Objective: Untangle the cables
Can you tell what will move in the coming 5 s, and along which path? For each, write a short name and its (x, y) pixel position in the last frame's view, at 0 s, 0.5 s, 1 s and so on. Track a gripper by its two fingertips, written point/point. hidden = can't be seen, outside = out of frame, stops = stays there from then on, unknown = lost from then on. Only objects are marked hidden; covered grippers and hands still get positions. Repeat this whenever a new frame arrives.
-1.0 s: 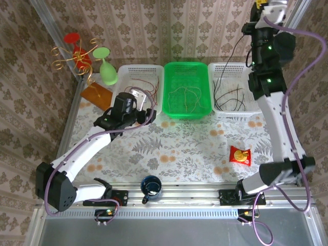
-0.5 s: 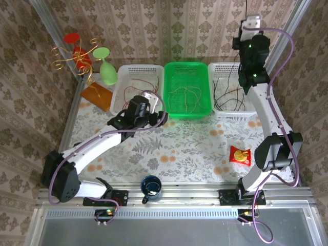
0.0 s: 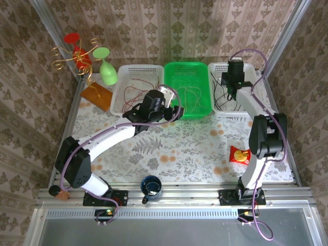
robot's left gripper: (171, 104)/(182, 109) (176, 106)/(186, 111) (179, 106)/(189, 111) (171, 102)/(182, 107) (171, 103)/(182, 107) (175, 98)/(186, 102) (174, 98)/(185, 103) (175, 98)/(185, 103) stops
robot's right gripper: (232, 75)/(232, 75) (238, 94)/(238, 94) (231, 89)/(247, 94) (220, 78)/(231, 82) (213, 76)/(219, 77) (211, 76)/(216, 77) (211, 80)/(211, 81) (217, 84)/(217, 85) (219, 93)/(219, 93) (212, 87)/(212, 87) (217, 88)/(217, 89)

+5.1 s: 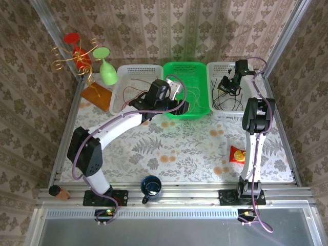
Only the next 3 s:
robot's left gripper: (176, 100)/(187, 105) (176, 100)/(187, 105) (169, 100)/(184, 107) (121, 111)/(139, 113) (103, 114)/(122, 115) (99, 122)/(117, 122) (98, 116)/(116, 116)
robot's right gripper: (218, 89)/(218, 89) (218, 78)/(228, 83) (225, 90)/(241, 96) (223, 119)/(241, 123) (224, 113)/(242, 116) (220, 115)/(238, 116) (220, 113)/(238, 113)

